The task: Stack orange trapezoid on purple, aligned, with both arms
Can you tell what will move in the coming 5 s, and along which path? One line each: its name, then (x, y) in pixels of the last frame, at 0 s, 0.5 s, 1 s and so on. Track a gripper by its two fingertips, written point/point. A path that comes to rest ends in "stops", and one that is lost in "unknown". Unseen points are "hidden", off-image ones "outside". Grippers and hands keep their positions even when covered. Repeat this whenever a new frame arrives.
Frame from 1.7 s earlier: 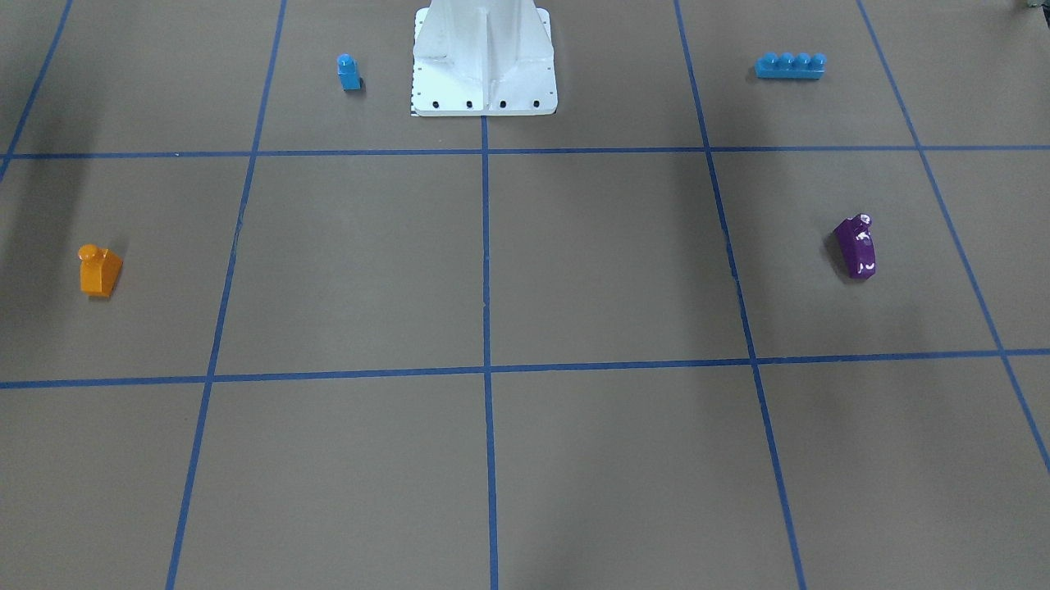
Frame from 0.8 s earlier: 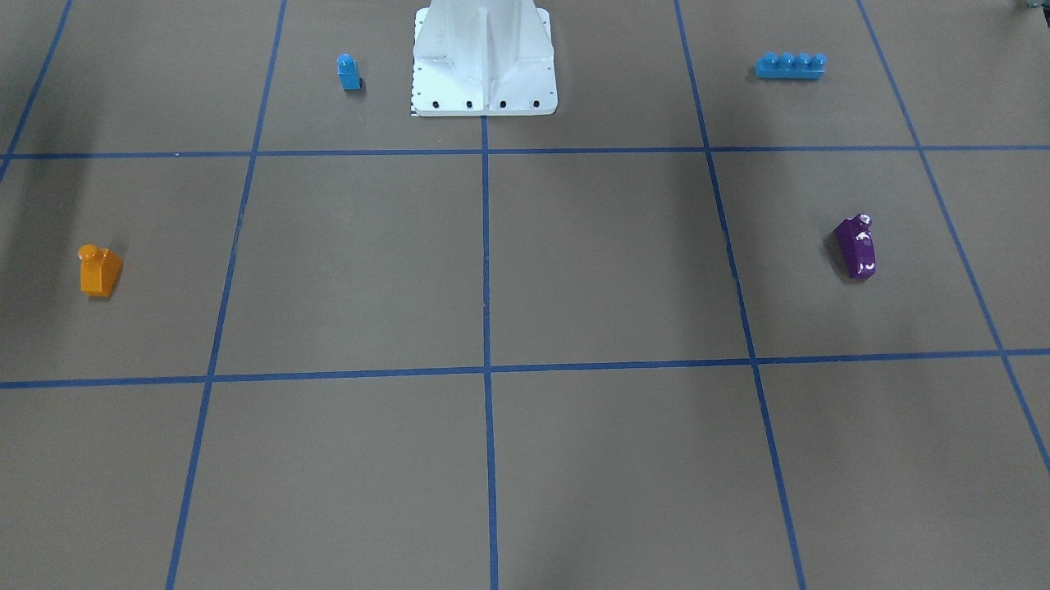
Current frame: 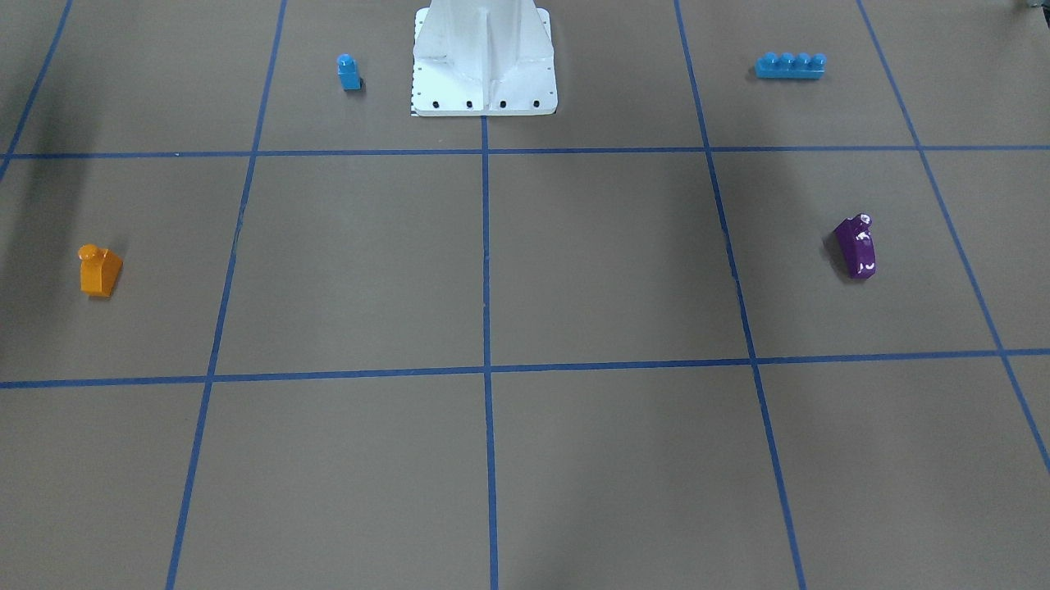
purple trapezoid block: (855, 247) (855, 247) (855, 247) (855, 248) (855, 248) (855, 249) (832, 245) (731, 236) (586, 225) (526, 238) (482, 256)
robot's left gripper: outside (1018, 232)/(955, 216) (947, 232)/(890, 225) (901, 230)/(848, 229) (882, 229)/(843, 228) (866, 228)/(839, 227) (850, 225)/(830, 223) (756, 226)/(736, 223) (603, 205)/(582, 203) (512, 223)/(491, 222) (498, 237)/(478, 236)

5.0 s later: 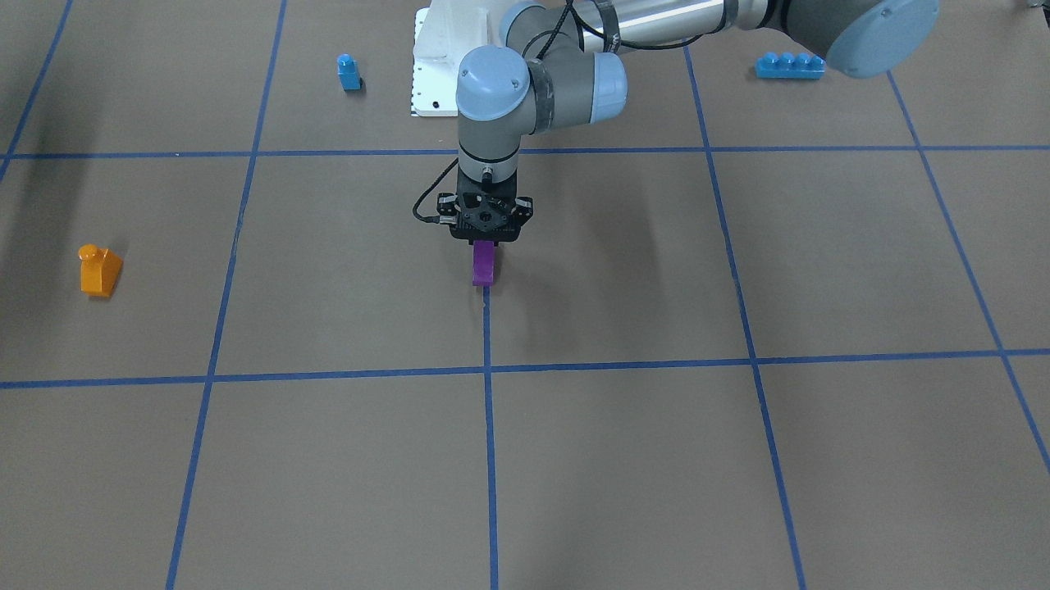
robot's left gripper: (498, 237)/(478, 235) (502, 238)/(481, 237) (502, 237)/(482, 236) (502, 237)/(482, 237) (514, 237)/(473, 235) (556, 222)/(499, 213) (729, 201)/(666, 183) (924, 201)/(853, 179) (1019, 188)/(943, 172) stops
robot's right gripper: outside outside outside outside outside outside outside outside (26, 219)/outside (84, 252)/(22, 259) (111, 259)/(52, 265)

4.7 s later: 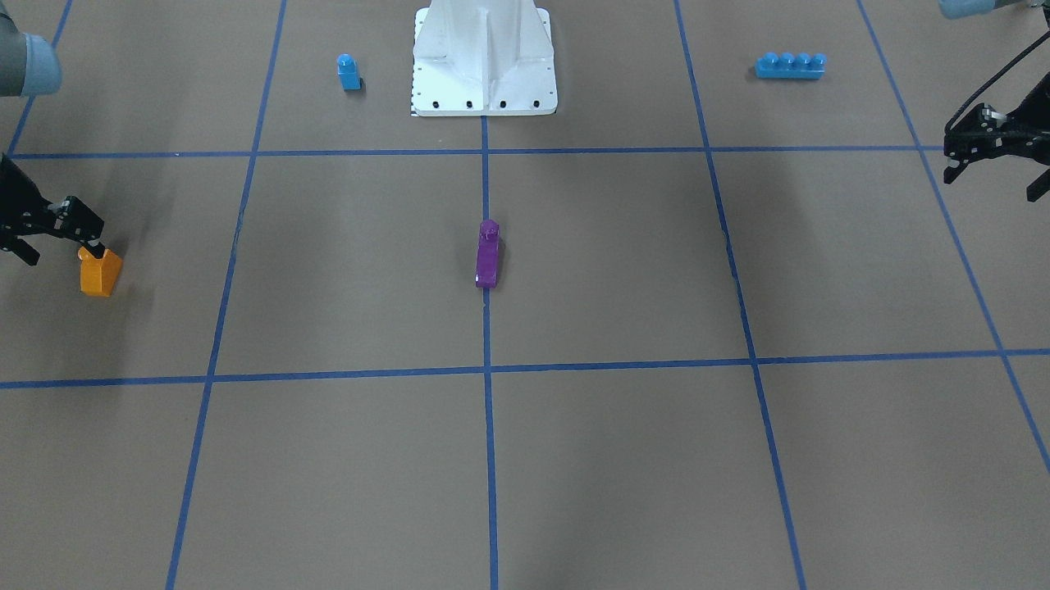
orange trapezoid block: (100, 270) (100, 270) (100, 270) (100, 271) (113, 272) (215, 260) (316, 247) (403, 239) (482, 233) stops
robot's left gripper: (1026, 186)/(949, 170) (1026, 186)/(949, 170) (1025, 187)/(948, 171) (1025, 188)/(948, 172) (1024, 188)/(948, 172) (1025, 186)/(949, 170) outside/(995, 167) outside/(1032, 165) stops
robot's right gripper: (100, 257)/(39, 263) (115, 260)/(60, 265) (117, 262)/(74, 266) (118, 264)/(82, 268) (125, 270)/(103, 273) (180, 275)/(157, 278) (319, 246)/(296, 248) (445, 236)/(423, 234) (501, 228)/(480, 225) stops

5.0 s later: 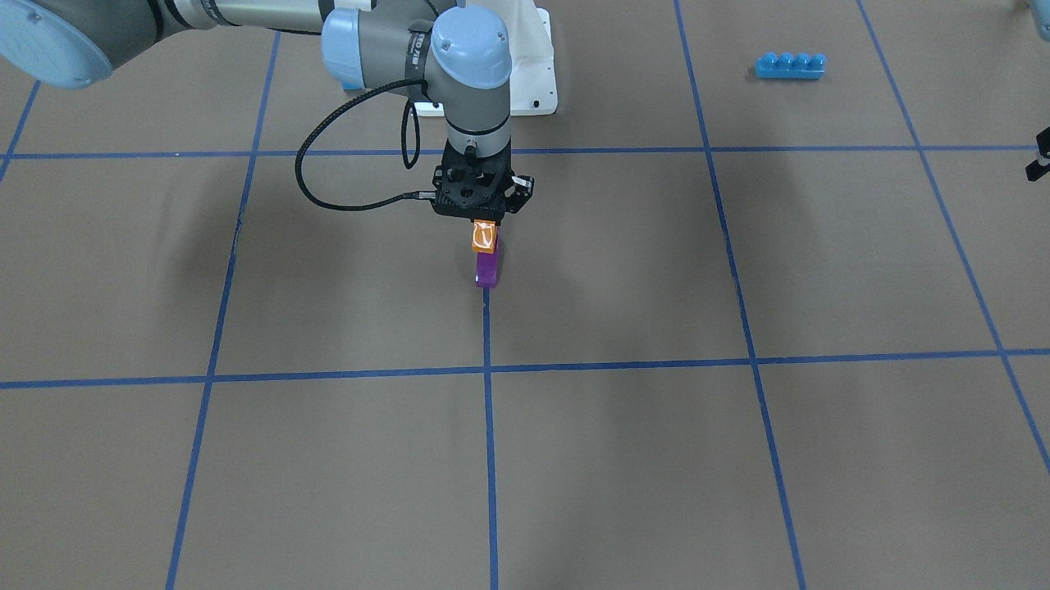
robot's left gripper: outside/(1032, 165) outside/(1032, 165) outside/(1033, 165) outside/(1032, 165) outside/(1032, 165) outside/(1032, 166) outside/(1033, 168) outside outside stops
robot's right gripper: (499, 225)/(478, 223) (499, 226)/(478, 224) (498, 228)/(478, 226) (498, 229)/(478, 227) (499, 229)/(478, 227) (512, 227)/(466, 224) (499, 236)/(439, 232) (347, 261)/(274, 264) (93, 281)/(6, 299) outside outside

